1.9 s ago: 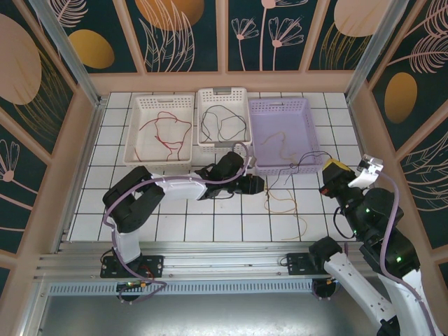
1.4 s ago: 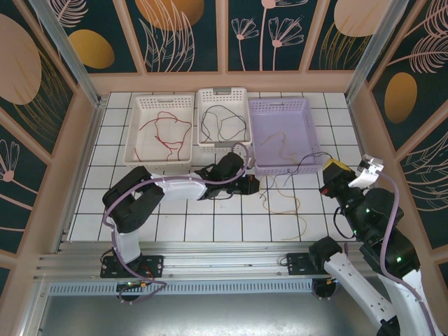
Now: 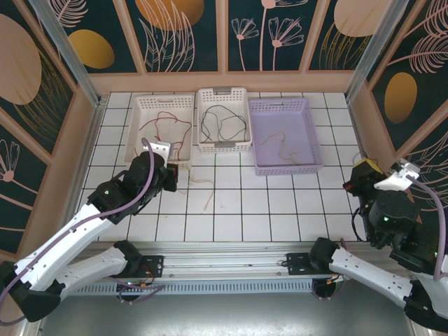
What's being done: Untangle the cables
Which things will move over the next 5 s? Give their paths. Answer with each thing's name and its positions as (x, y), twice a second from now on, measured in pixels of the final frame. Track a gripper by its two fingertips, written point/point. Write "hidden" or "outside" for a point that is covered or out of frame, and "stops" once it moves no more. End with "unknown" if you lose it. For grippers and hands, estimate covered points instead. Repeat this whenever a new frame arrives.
black cable: (359, 160) (307, 128) (261, 104) (244, 107) (227, 111) (223, 119) (223, 128) stops
robot's left gripper: (174, 166)/(174, 166) (174, 172)/(174, 172) (176, 173)/(176, 173) (177, 173)/(177, 173) (176, 173)/(176, 173) (176, 173)/(176, 173) (177, 174)/(177, 174) (178, 174)/(178, 174) (179, 174)/(179, 174) (179, 175)/(179, 175) (182, 164)/(182, 164)
robot's right gripper: (363, 159)/(363, 159) (321, 115)/(321, 115) (286, 58)/(286, 58) (263, 30)/(263, 30) (236, 67)/(236, 67) (234, 91)/(234, 91) (234, 119)/(234, 119) (230, 125)/(234, 125) (225, 115)/(236, 114) (244, 119)/(271, 116) (288, 153)/(316, 156)

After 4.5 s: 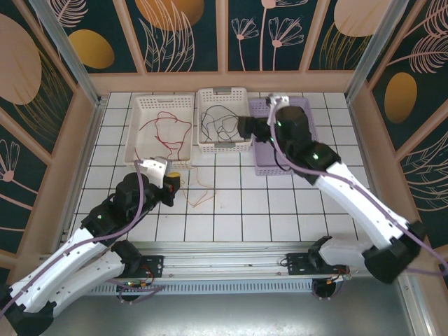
yellow cable: (196, 188) (198, 187) (214, 157) (240, 137) (273, 124) (294, 122) (292, 136) (288, 145) (287, 147) (284, 146) (281, 145)
robot's left gripper: (179, 175)/(179, 175) (182, 165)/(182, 165) (198, 133)/(198, 133) (237, 101)/(237, 101) (278, 76)/(278, 76) (300, 90)/(300, 90) (300, 107)/(300, 107) (291, 128)/(291, 128) (280, 127)/(284, 129) (276, 122)/(291, 128) (270, 106)/(293, 115)
robot's right gripper: (243, 118)/(270, 115) (287, 153)/(315, 156) (303, 160)/(331, 168) (307, 160)/(334, 168) (309, 160)/(336, 169) stops

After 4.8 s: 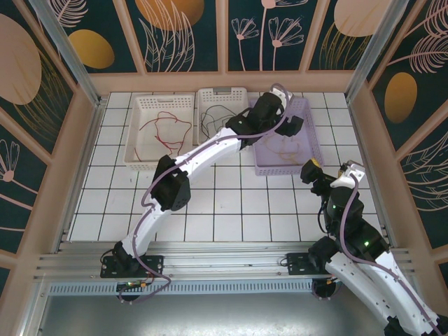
robot's left gripper: (276, 110)/(297, 119) (244, 93)/(271, 102) (188, 116)/(218, 119) (134, 147)/(163, 141) (124, 154)/(151, 146) (121, 158)/(146, 149) (120, 157)/(145, 150) (122, 159)/(147, 153) (118, 157)/(143, 152) (113, 157)/(138, 150) (113, 157)/(138, 150)
robot's right gripper: (313, 160)/(338, 169) (312, 160)/(338, 170) (309, 160)/(335, 169) (321, 143)/(345, 157) (327, 155)/(348, 170) (323, 154)/(344, 167) (311, 155)/(334, 163) (308, 152)/(331, 157) stops

